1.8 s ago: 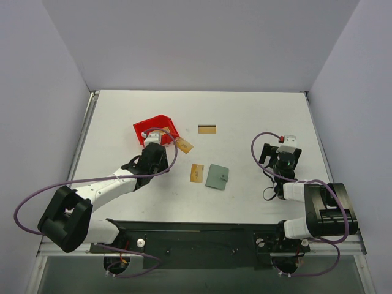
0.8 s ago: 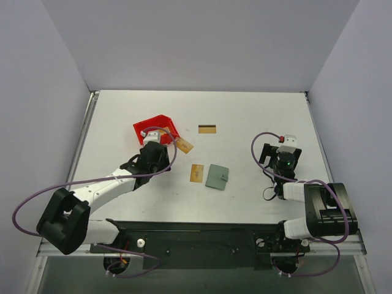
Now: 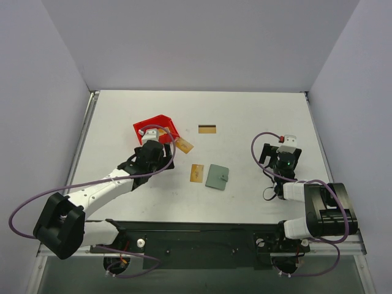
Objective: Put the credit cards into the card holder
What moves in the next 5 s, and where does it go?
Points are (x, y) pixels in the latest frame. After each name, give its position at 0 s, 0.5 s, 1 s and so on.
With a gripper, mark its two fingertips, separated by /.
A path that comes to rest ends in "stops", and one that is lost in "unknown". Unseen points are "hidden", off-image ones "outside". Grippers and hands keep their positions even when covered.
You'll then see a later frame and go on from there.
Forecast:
gold credit card: (197, 173) (197, 173) (197, 173) (197, 173) (196, 176) (195, 180) (192, 194) (188, 210) (186, 215) stops
robot's left gripper: (152, 163)/(171, 160) (152, 159)/(172, 156) (148, 156)/(167, 151) (150, 159)/(168, 154) (151, 161)/(169, 157) (151, 165)/(168, 160) (153, 171)/(169, 167) (157, 177)/(173, 174) (158, 178)/(174, 174) (157, 179)/(173, 175) (165, 191)/(178, 190)
robot's right gripper: (265, 152)/(285, 155) (255, 129)/(276, 132) (204, 140)/(221, 136) (195, 160)/(202, 158) (195, 166)/(200, 164) (190, 173)/(194, 171) (188, 186)/(192, 184) (185, 203)/(189, 201) (187, 208)/(191, 206) (186, 212)/(190, 209) (196, 207)/(203, 205)

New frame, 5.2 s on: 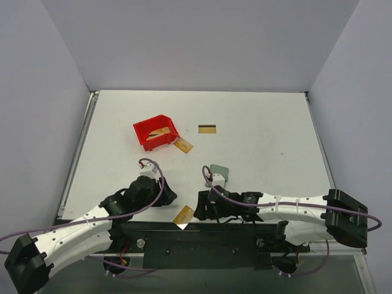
robot's left gripper: (167, 196)/(177, 195) (168, 206)/(172, 206) (171, 214)/(172, 214) (175, 218)/(175, 218) (179, 223)/(179, 223) (178, 223)/(179, 223) (179, 223)/(179, 223) (179, 223)/(179, 223) (181, 221)/(181, 221) (182, 220)/(182, 220) (171, 218)/(171, 218)
robot's right gripper: (195, 215)/(203, 214) (188, 220)/(196, 220) (184, 219)/(191, 221) (186, 225)/(193, 226) (189, 225)/(195, 227) (189, 225)/(193, 226) (188, 225)/(191, 225) (187, 225)/(189, 225) (182, 218)/(183, 218) (182, 216)/(184, 216) (181, 214)/(185, 214)

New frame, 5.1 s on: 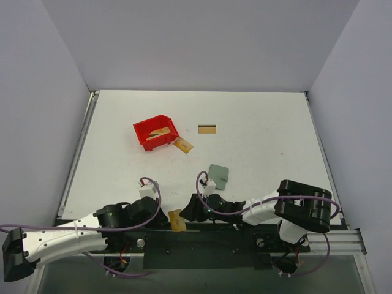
gold credit card: (178, 221) (178, 221) (178, 221) (189, 203) (201, 186) (208, 177) (208, 174) (207, 172) (207, 170) (206, 165) (205, 161)
robot's left gripper: (167, 219)/(167, 219) (165, 223)/(166, 223) (168, 225)/(168, 225) (166, 216)/(170, 216) (157, 180)/(174, 176) (161, 163)/(178, 159) (157, 158)/(175, 154) (158, 155)/(176, 151) (159, 152)/(176, 148) (161, 147)/(178, 143) (165, 142)/(181, 139)
robot's right gripper: (181, 214)/(185, 213) (178, 214)/(182, 213) (177, 216)/(179, 216) (180, 210)/(180, 210) (199, 180)/(199, 180) (209, 172)/(209, 172) (208, 168)/(208, 168) (209, 167)/(209, 167) (209, 166)/(209, 166) (208, 161)/(208, 161) (207, 157)/(207, 157)

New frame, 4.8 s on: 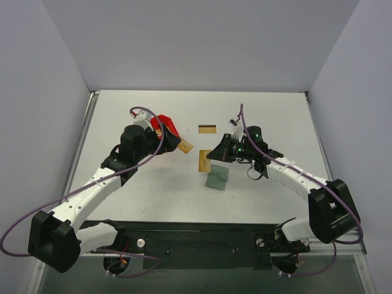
gold credit card: (205, 161) (205, 162) (205, 162) (205, 162) (205, 161) (205, 161) (204, 161) (198, 157) (197, 149) stops
robot's left gripper: (164, 142)/(180, 139) (166, 142)/(182, 140) (165, 141)/(181, 139) (165, 142)/(181, 139) (165, 141)/(180, 138) (164, 141)/(179, 138) (165, 141)/(181, 138) (176, 136)/(189, 135) (185, 142)/(193, 142) (194, 148)/(196, 148) (196, 147)/(196, 147)
robot's right gripper: (207, 156)/(207, 156) (208, 157)/(208, 157) (208, 157)/(208, 157) (208, 157)/(208, 157) (208, 156)/(208, 156) (208, 156)/(208, 156) (207, 157)/(207, 157) (201, 153)/(201, 153) (201, 145)/(201, 145) stops

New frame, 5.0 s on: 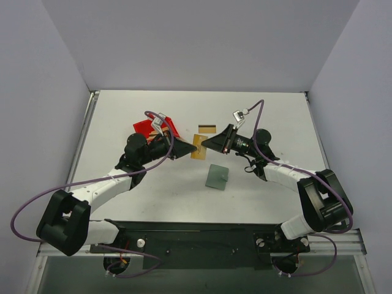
gold credit card: (199, 147) (199, 145) (209, 153) (218, 167) (226, 176) (230, 178) (230, 179) (227, 178) (225, 175) (221, 170) (214, 166)
robot's left gripper: (196, 147)/(196, 147) (196, 145)/(196, 145) (184, 144)/(192, 143) (182, 155)/(192, 154) (188, 157)/(197, 157) (196, 162)/(204, 162) (199, 167)/(205, 168) (202, 172)/(202, 172) (203, 174)/(204, 174) stops
robot's right gripper: (202, 144)/(202, 144) (200, 146)/(200, 146) (209, 151)/(209, 151) (215, 168)/(215, 168) (227, 172)/(227, 172) (234, 176)/(234, 176) (230, 178)/(230, 178) (228, 177)/(228, 177) (226, 174)/(226, 174) (222, 169)/(222, 169) (212, 161)/(212, 161)

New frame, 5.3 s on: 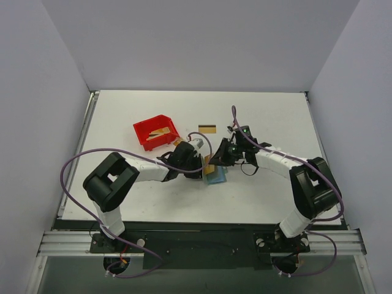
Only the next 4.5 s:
green card holder: (213, 172) (209, 171) (206, 171) (207, 171) (207, 171) (207, 171) (206, 171) (203, 171) stops
robot's left gripper: (205, 175)/(205, 175) (195, 174)/(195, 174) (177, 174)/(177, 174) (201, 154)/(202, 154) (214, 172)/(214, 172) (212, 176)/(212, 176) (198, 176)/(198, 176) (184, 174)/(184, 174) (193, 169)/(193, 169) (199, 171)/(199, 171)
robot's right gripper: (209, 163)/(209, 163) (205, 168)/(205, 168) (201, 168)/(201, 168) (202, 167)/(202, 167) stops

